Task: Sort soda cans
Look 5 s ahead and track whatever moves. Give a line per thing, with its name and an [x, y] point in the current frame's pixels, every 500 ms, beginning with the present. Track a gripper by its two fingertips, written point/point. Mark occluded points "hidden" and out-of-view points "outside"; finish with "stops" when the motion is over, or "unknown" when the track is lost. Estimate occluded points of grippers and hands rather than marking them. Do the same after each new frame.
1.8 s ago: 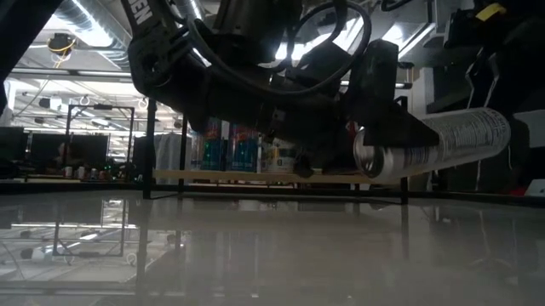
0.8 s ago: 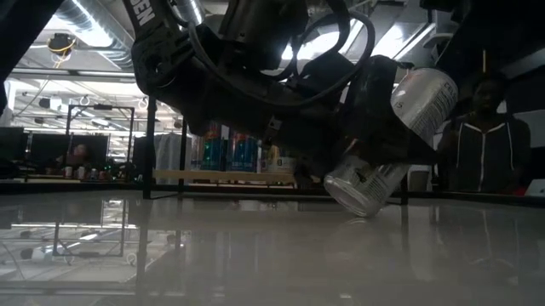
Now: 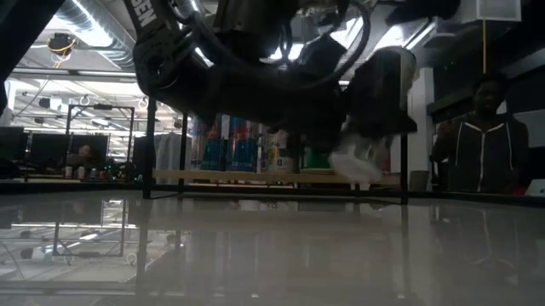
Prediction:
white Celsius can: [375, 115] [351, 65] [336, 61] [337, 59] [339, 55] [342, 51] [342, 52] [354, 50] [373, 47] [409, 56] [399, 61]
robot's left gripper: [380, 138]/[410, 126] [351, 85]/[380, 73] [338, 81]/[366, 70] [339, 80]/[366, 67] [340, 74]/[367, 60] [345, 70]/[372, 55] [344, 70]/[375, 52] [348, 64]/[381, 45] [351, 68]/[386, 51] [353, 89]/[390, 75] [332, 41]/[367, 31]
robot's right gripper: outside/[389, 19] outside/[374, 4] outside/[358, 14] [340, 9]/[351, 34] [333, 21]/[346, 43] [325, 31]/[337, 48] [328, 34]/[336, 48] [344, 34]/[347, 48] [367, 28]/[365, 43] [397, 33]/[387, 52] [396, 36]/[385, 55]

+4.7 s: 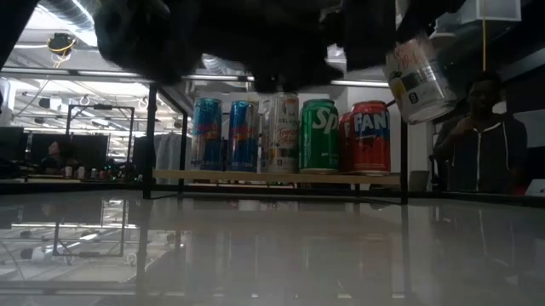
white Celsius can: [409, 54] [392, 65] [375, 76] [365, 76] [356, 75] [351, 73] [349, 75] [347, 78] [330, 75] [294, 88] [274, 121]
robot's left gripper: [344, 72]/[383, 59] [323, 59]/[347, 42] [323, 70]/[339, 46] [335, 45]/[351, 15] [338, 37]/[354, 5] [338, 35]/[354, 4] [338, 34]/[352, 9] [337, 38]/[351, 15] [325, 42]/[338, 23] [293, 62]/[305, 51] [274, 95]/[288, 88]
robot's right gripper: [396, 35]/[386, 53] [392, 33]/[382, 53] [357, 55]/[351, 71] [345, 54]/[342, 70] [335, 44]/[333, 62] [332, 42]/[331, 60] [332, 38]/[331, 62] [341, 36]/[338, 62] [372, 18]/[364, 45] [380, 24]/[373, 46] [378, 23]/[370, 45]

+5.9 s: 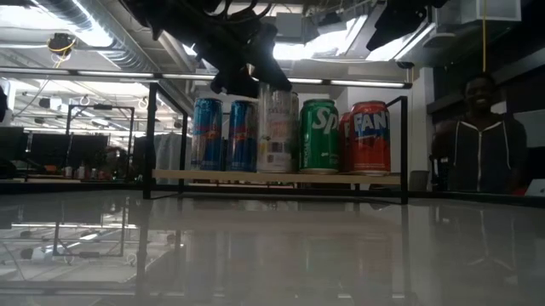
robot's left gripper: [272, 99]/[290, 90] [270, 100]/[290, 90] [269, 73]/[289, 56] [244, 9]/outside outside [147, 8]/outside [150, 46]/[148, 40] [154, 63]/[152, 57] [155, 77]/[154, 72] [155, 78]/[154, 74] [152, 93]/[151, 90]
robot's right gripper: [376, 25]/[369, 45] [376, 24]/[369, 45] [376, 24]/[370, 45] [377, 17]/[371, 34] outside outside outside/[445, 6] [444, 22]/[436, 29] [442, 31]/[435, 38] [420, 61]/[416, 65] [419, 115]/[416, 117]

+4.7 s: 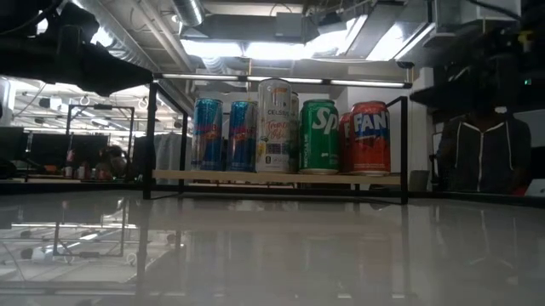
robot's left gripper: [154, 80]/[153, 76] [150, 103]/[148, 101] [149, 104]/[146, 101] [150, 97]/[146, 94] stops
robot's right gripper: [416, 91]/[413, 94] [419, 118]/[416, 119] [418, 118]/[415, 120] [418, 118]/[415, 120] [418, 115]/[416, 116] [420, 99]/[418, 101] [422, 86]/[420, 89] stops

